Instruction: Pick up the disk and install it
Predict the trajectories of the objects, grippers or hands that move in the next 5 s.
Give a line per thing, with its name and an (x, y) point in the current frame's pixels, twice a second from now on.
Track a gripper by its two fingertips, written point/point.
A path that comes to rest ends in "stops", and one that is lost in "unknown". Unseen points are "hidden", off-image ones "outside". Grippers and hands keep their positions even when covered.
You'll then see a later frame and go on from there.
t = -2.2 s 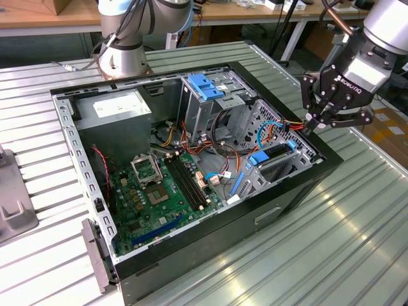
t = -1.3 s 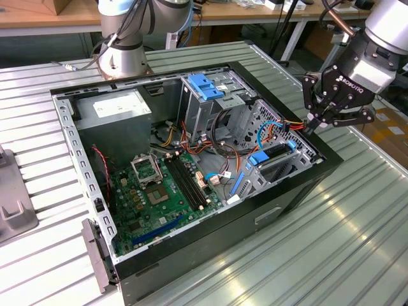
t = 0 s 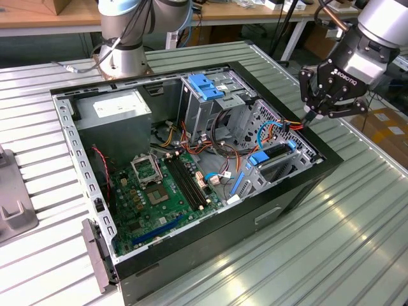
gripper: (307, 122)/(307, 122) (307, 120)/(307, 120) (308, 121)/(308, 121) (308, 122)/(308, 122) (308, 122)/(308, 122) (305, 120)/(312, 123) (302, 119)/(314, 124) stops

